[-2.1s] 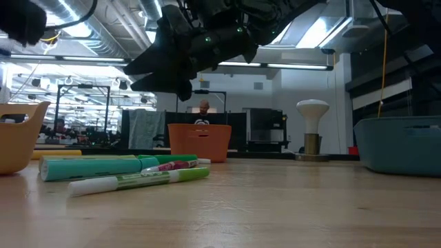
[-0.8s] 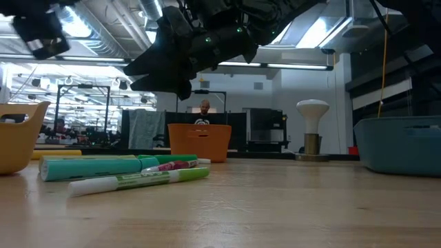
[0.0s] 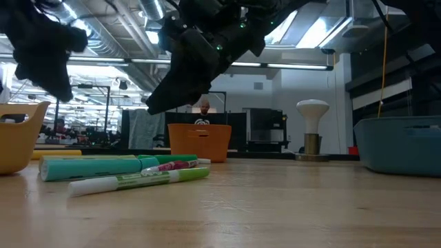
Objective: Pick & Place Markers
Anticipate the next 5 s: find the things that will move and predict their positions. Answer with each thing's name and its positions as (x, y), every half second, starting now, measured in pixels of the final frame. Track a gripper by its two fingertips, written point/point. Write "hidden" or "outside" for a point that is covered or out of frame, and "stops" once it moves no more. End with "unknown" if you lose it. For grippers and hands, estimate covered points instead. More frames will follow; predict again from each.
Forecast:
yellow-orange highlighter: (56, 154) (56, 154) (56, 154) (55, 154) (52, 154) (50, 154) (50, 154) (55, 154) (61, 154) (64, 154) (88, 140)
robot's left gripper: (68, 102)/(71, 100) (58, 123)/(63, 124) (54, 133)/(60, 135) (61, 146)/(68, 149) (59, 156)/(64, 159) (72, 137)/(79, 140) (54, 136)/(63, 140) (58, 147)/(68, 150) (59, 156)/(67, 158) (63, 157)/(66, 158) (97, 139)/(100, 138)
robot's right gripper: (148, 106)/(150, 112) (142, 100)/(144, 109) (141, 98)/(142, 108) (141, 98)/(143, 109) (139, 96)/(141, 108) (136, 93)/(138, 104) (136, 93)/(138, 104) (134, 91)/(136, 102) (133, 90)/(135, 101) stops

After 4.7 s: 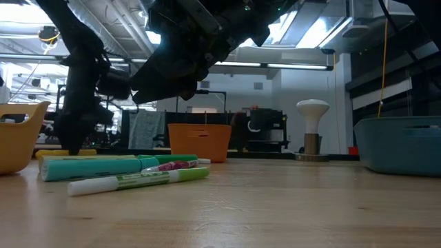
yellow-orange highlighter: (65, 154) (102, 130) (121, 103) hidden hidden hidden hidden (209, 76) (207, 105) (208, 114) hidden
robot's left gripper: (71, 153)/(74, 154) (106, 129)/(109, 128) (126, 100)/(128, 98) (158, 57)/(159, 54) (169, 26)/(170, 23) (185, 39)/(186, 37) (203, 53)/(205, 51) (208, 72)/(210, 71) (206, 104)/(208, 103) (204, 110)/(209, 109) (200, 90)/(204, 88)

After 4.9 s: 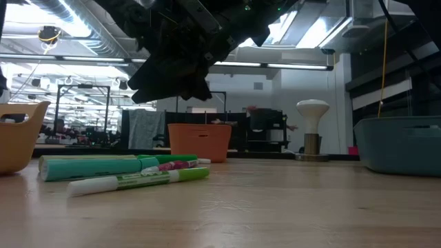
robot's left gripper: (203, 95)/(207, 93) (177, 79)/(180, 77) (147, 84)/(148, 81) (130, 92)/(130, 88) (110, 108)/(110, 105) (136, 105)/(135, 103) (149, 99)/(148, 99) (156, 79)/(155, 78) (132, 54)/(129, 51) (111, 58)/(108, 55) (109, 61)/(106, 58)
robot's right gripper: (130, 86)/(134, 99) (130, 86)/(134, 99) (130, 86)/(134, 99) (130, 86)/(134, 99) (130, 86)/(134, 99) (129, 84)/(132, 97) (133, 83)/(141, 105) (230, 149)/(232, 159) (204, 151)/(208, 151) (190, 144)/(196, 145) (174, 134)/(179, 135)

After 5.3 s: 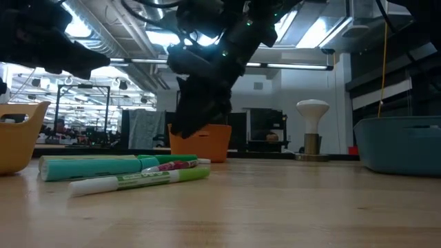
white and lime green marker: (139, 181) (139, 181) (139, 181) (139, 181) (139, 181) (139, 181) (139, 181) (140, 181) (130, 178) (87, 152) (43, 110)
robot's right gripper: (173, 134)/(182, 137) (211, 154)/(228, 157) (212, 153)/(229, 158) (200, 149)/(218, 155) (146, 113)/(160, 123) (157, 118)/(153, 116) (168, 180)/(158, 167) (179, 204)/(171, 197) (168, 201)/(166, 199) (104, 162)/(105, 162) (60, 85)/(62, 87)

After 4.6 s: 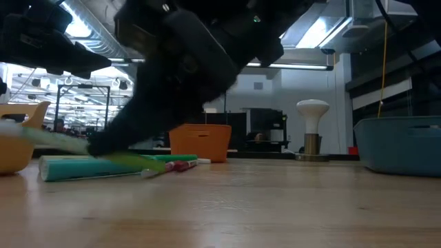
white and lime green marker: (77, 146) (35, 101) (1, 68) (1, 80) hidden hidden hidden hidden hidden hidden hidden
teal highlighter: (100, 168) (100, 168) (100, 168) (100, 168) (100, 168) (100, 168) (100, 168) (100, 168) (100, 164) (99, 155) (103, 134)
white and pink marker: (161, 169) (161, 169) (161, 169) (161, 169) (161, 169) (161, 169) (161, 169) (161, 169) (166, 169) (179, 170) (191, 170)
dark red marker: (185, 165) (185, 165) (185, 165) (185, 165) (185, 165) (185, 165) (185, 165) (185, 165) (189, 166) (197, 166) (205, 167)
robot's right gripper: (95, 152)/(96, 152) (45, 60)/(48, 63) outside outside outside (13, 64)/(37, 80) (80, 112)/(91, 121) (116, 146)/(116, 144) (116, 184)/(116, 177) (116, 184)/(117, 182) (114, 138)/(115, 139)

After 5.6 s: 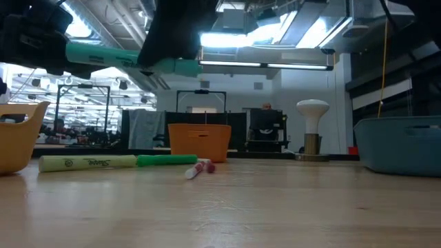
teal highlighter: (133, 60) (136, 56) (103, 32) (140, 41) (177, 50) (204, 60) (214, 66) (213, 78) (210, 93) (209, 97) (210, 99)
robot's right gripper: (143, 71)/(144, 76) (143, 63)/(146, 68) (109, 43)/(115, 50) (100, 82)/(107, 87) (190, 61)/(195, 63) (199, 63)/(204, 65) (211, 70)/(216, 72) (213, 78)/(218, 80) (207, 99)/(212, 101) (207, 99)/(211, 101) (209, 103)/(213, 105)

